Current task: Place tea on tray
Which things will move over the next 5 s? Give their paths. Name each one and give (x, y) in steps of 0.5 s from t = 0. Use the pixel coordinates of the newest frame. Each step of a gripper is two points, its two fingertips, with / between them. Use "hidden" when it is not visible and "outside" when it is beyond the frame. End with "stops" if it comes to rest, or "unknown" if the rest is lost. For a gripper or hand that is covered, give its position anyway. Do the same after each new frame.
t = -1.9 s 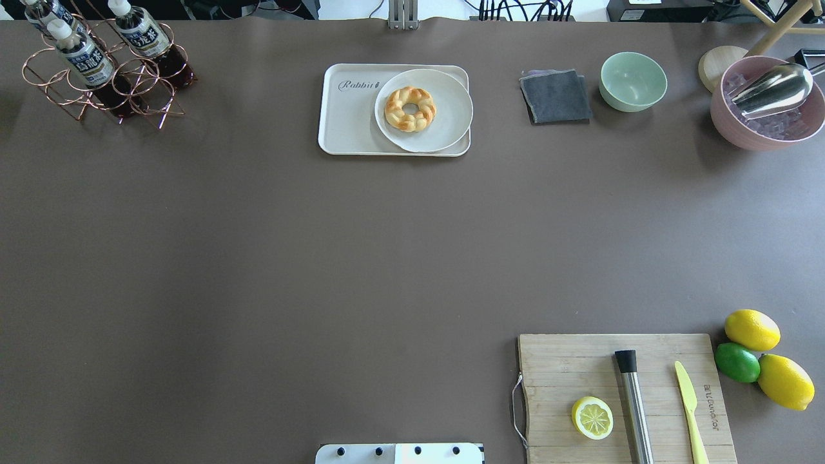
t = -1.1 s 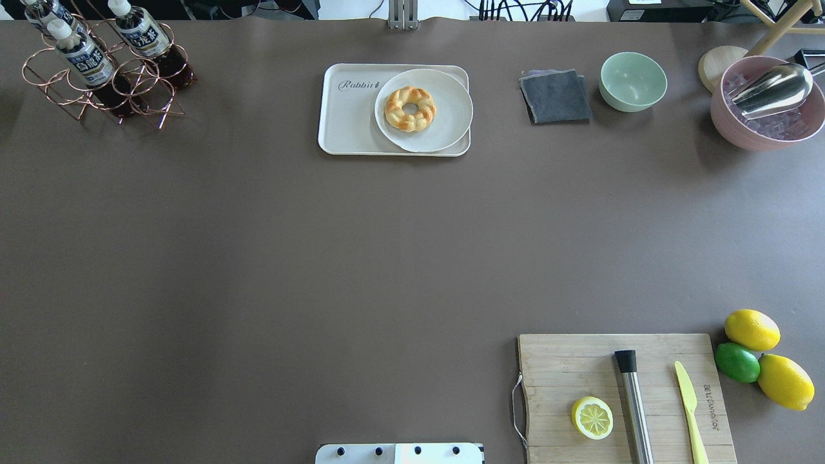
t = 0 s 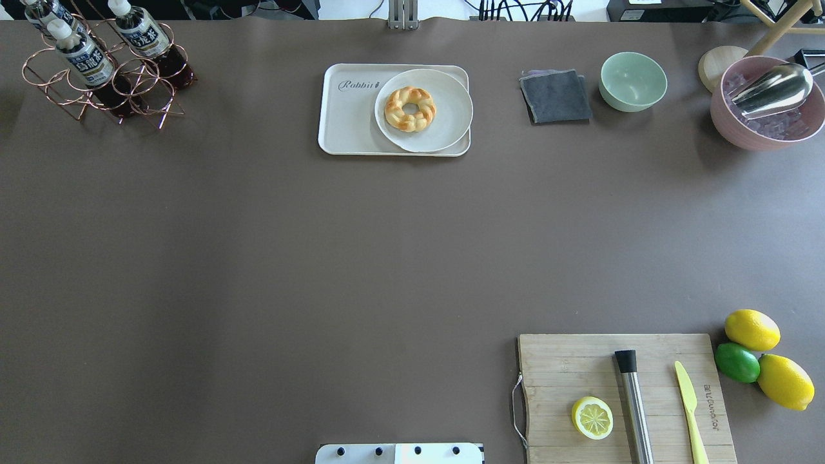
dark tea bottle with white cap: (94, 72) (94, 72) (94, 72) (94, 72) (94, 72) (94, 72) (94, 72) (94, 72) (94, 72) (94, 72) (73, 41)
left gripper: outside outside outside outside outside (56, 54)/(35, 59) (68, 47)/(47, 53) (69, 38)/(48, 44) (70, 28)/(50, 36) (69, 24)/(50, 32) outside

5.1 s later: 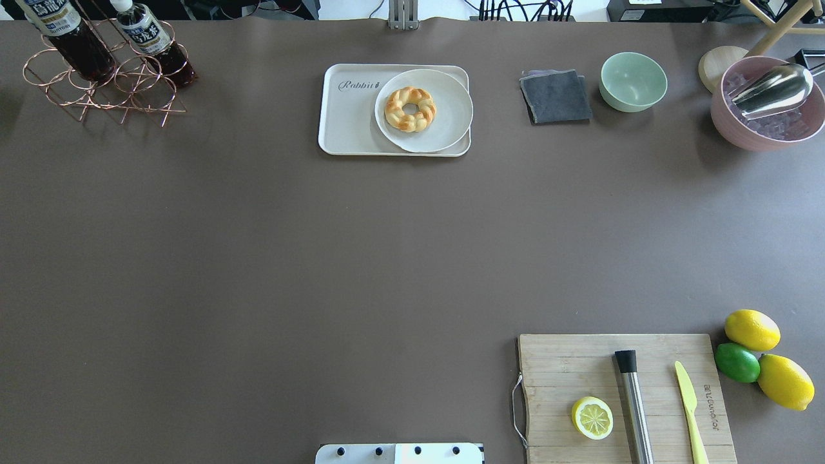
dark tea bottle with white cap: (66, 30) (59, 26) (104, 47) (203, 78) (292, 125) (364, 182) (385, 218) (394, 236) (396, 244) stops
left gripper: outside outside outside (168, 13)/(147, 18) (281, 74)/(259, 78) (370, 141)/(347, 143) (394, 184)/(371, 186) (405, 207)/(381, 208) (409, 219)/(383, 219) (413, 217)/(376, 217) (338, 160)/(299, 158)
right gripper: outside outside outside outside outside outside outside outside (806, 188)/(824, 189) (774, 175)/(807, 173) (604, 178)/(652, 174)

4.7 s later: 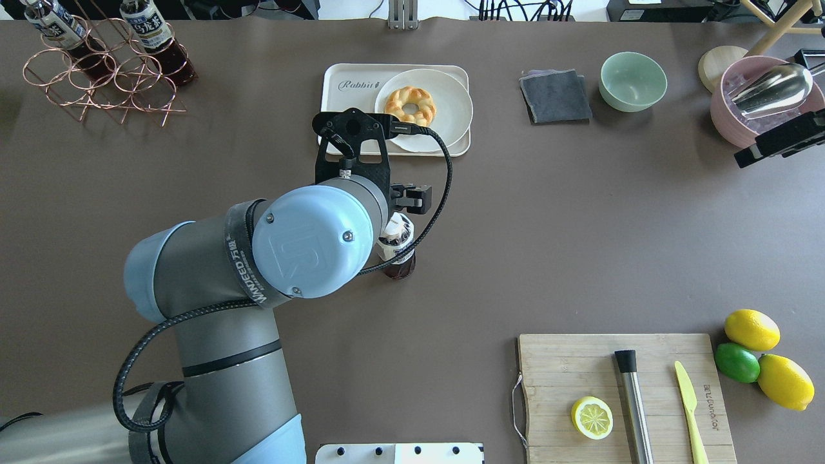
left gripper: (415, 209)/(369, 209) (265, 114)/(233, 111) (117, 120)/(97, 118) (12, 131)/(0, 129) outside outside outside outside outside outside outside
right gripper: (737, 160)/(781, 153) (478, 194)/(531, 193) (403, 214)/(461, 216) (363, 224)/(423, 229) (369, 217)/(420, 221) (379, 218)/(407, 221) (357, 166)/(383, 169) (336, 113)/(359, 117) (321, 73)/(344, 77) (325, 48)/(348, 51) (331, 41)/(354, 44)

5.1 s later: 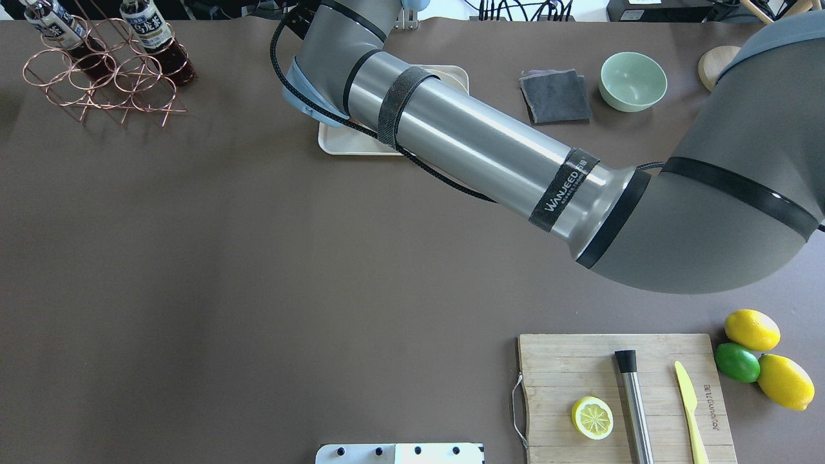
right gripper: (333, 44)/(356, 46) (333, 45)/(359, 48) outside (442, 43)/(480, 39) (640, 90)/(679, 84) outside outside outside outside outside outside

